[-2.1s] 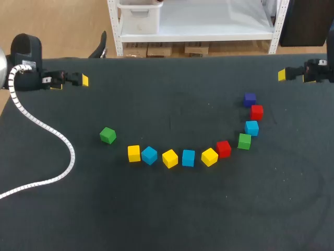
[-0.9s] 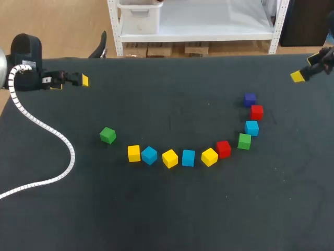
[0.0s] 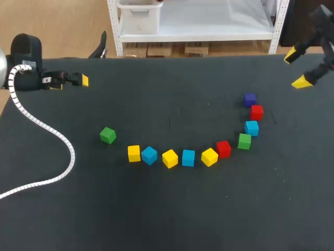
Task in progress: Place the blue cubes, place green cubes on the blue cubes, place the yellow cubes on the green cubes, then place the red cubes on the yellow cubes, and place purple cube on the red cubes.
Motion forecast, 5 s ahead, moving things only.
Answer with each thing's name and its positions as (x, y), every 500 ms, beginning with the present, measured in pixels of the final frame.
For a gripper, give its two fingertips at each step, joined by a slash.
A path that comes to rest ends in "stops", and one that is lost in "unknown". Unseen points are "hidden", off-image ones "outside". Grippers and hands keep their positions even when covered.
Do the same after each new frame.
robot's left gripper: (61, 86)/(85, 83) (61, 86)/(85, 83) (61, 86)/(85, 83) (61, 86)/(85, 83) (50, 80)/(71, 90) (46, 83)/(55, 107) (72, 92)/(69, 122) (119, 105)/(115, 136) (156, 122)/(150, 152) (178, 132)/(172, 160) (188, 136)/(181, 163)
robot's right gripper: (294, 86)/(287, 62) (303, 94)/(287, 68) (307, 97)/(293, 73) stops

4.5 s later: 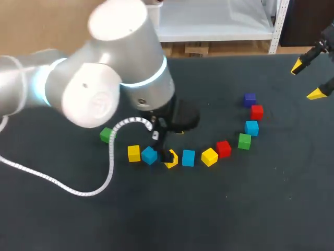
light blue cube: (188, 158) (189, 157) (189, 157) (190, 156) (188, 142) (186, 129) (186, 124) stops
robot's left gripper: (178, 132)/(172, 160) (188, 136)/(181, 163) (187, 144)/(182, 167) (185, 150)/(184, 159) (181, 130)/(182, 139) (179, 122)/(180, 131) (182, 119)/(182, 127) stops

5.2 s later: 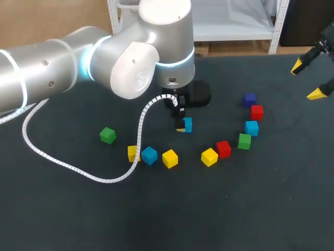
robot's left gripper: (182, 120)/(181, 128) (182, 119)/(182, 127) (181, 119)/(181, 127) (181, 117)/(181, 129) (181, 117)/(181, 128) (181, 116)/(181, 127) (175, 101)/(178, 125) (167, 107)/(158, 132) (164, 125)/(147, 150) (163, 136)/(145, 161) (160, 144)/(146, 163)

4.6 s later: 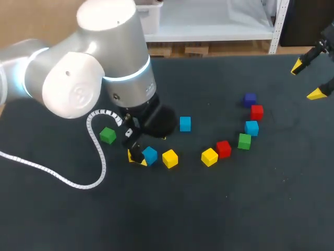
light blue cube: (149, 155) (149, 155) (149, 155) (149, 155) (149, 155) (150, 155) (151, 154) (151, 134) (158, 126) (163, 122) (166, 123)
robot's left gripper: (162, 138)/(145, 162) (160, 144)/(146, 163) (154, 143)/(142, 160) (151, 144)/(142, 156) (152, 144)/(142, 157) (154, 146)/(144, 157) (153, 148)/(146, 155) (150, 128)/(147, 136) (156, 118)/(157, 126) (160, 117)/(160, 126) (162, 118)/(163, 126)

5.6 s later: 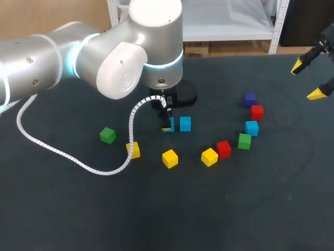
robot's left gripper: (166, 119)/(166, 127) (166, 119)/(167, 127) (167, 119)/(167, 127) (167, 119)/(168, 127) (167, 119)/(167, 127) (167, 119)/(167, 127) (166, 113)/(167, 132) (161, 101)/(163, 124) (141, 96)/(142, 120) (124, 85)/(126, 111) (118, 82)/(121, 108)

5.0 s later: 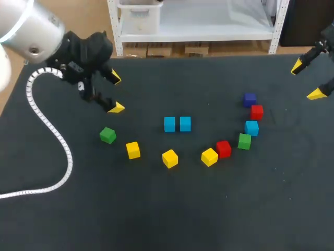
robot's right gripper: (308, 97)/(293, 74) (308, 97)/(293, 74) (308, 97)/(293, 74) (308, 97)/(293, 74) (297, 108)/(273, 86) (285, 117)/(254, 102) (274, 117)/(243, 114) (267, 123)/(236, 120) (265, 127)/(235, 126) (258, 127)/(241, 127) (256, 128)/(246, 128)

